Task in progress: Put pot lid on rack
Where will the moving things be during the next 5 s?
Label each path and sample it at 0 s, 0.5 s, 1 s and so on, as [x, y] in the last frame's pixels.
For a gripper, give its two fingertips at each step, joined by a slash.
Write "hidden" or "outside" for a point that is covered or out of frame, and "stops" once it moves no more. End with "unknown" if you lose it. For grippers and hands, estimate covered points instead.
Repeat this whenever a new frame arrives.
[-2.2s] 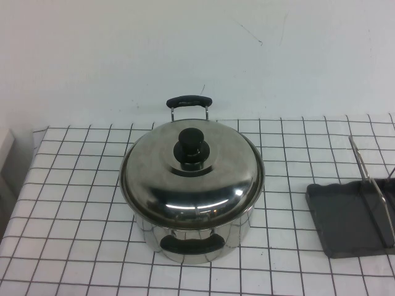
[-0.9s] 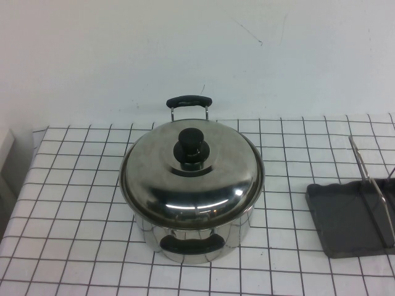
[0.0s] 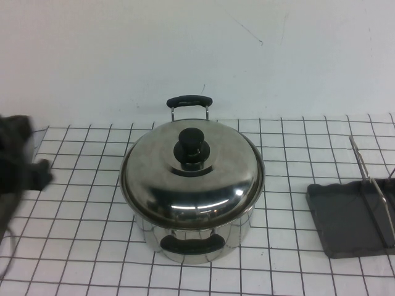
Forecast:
steel pot lid with black knob: [192, 171] [192, 171] [192, 171] [205, 165] [238, 150] [265, 141] [269, 150] [272, 159] [288, 155] [305, 135] [317, 142]
robot's left gripper: [33, 114]/[35, 114] [161, 109]/[205, 125] [183, 120]/[219, 128] [199, 120]/[217, 124] [218, 72]/[238, 79] [249, 73]/[264, 75] [245, 81]/[256, 76] [247, 120]/[256, 113] [267, 102]/[276, 94] [284, 79]/[293, 71] [298, 85]/[308, 78]
robot's right gripper: outside outside outside outside outside outside outside outside [364, 152]/[373, 162] [336, 80]/[344, 93] [315, 87]/[322, 102]

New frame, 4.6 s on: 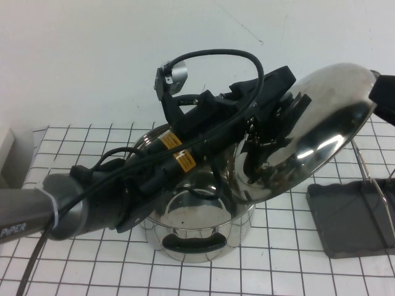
steel pot lid with black knob: [306, 133] [320, 144] [353, 125] [376, 101] [381, 106] [382, 149] [385, 167] stops
black tray with wire lid rack: [361, 211] [361, 211] [361, 211] [361, 211] [361, 211] [358, 209] [351, 207] stops
robot's left gripper: [284, 79]/[293, 71] [300, 86]/[311, 79] [312, 93]/[328, 89] [256, 112]/[262, 112] [223, 165]/[223, 165] [224, 165]/[224, 165] [224, 169]/[224, 169] [205, 170]/[205, 170] [54, 148]/[54, 148] outside [45, 255]/[45, 255]
robot's right gripper: [329, 77]/[336, 92] [316, 87]/[323, 100] [318, 88]/[320, 90] [337, 73]/[339, 73] [343, 80]/[345, 79] [326, 119]/[329, 118] [338, 126]/[349, 125] [383, 98]/outside outside outside outside

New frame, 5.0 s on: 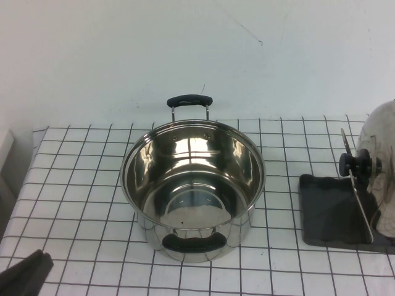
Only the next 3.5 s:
robot's left gripper: [45, 255]/[45, 255] [79, 284]/[79, 284] [83, 289]/[83, 289] [88, 294]/[88, 294] [89, 295]/[89, 295] [89, 295]/[89, 295] [27, 259]/[27, 259] outside

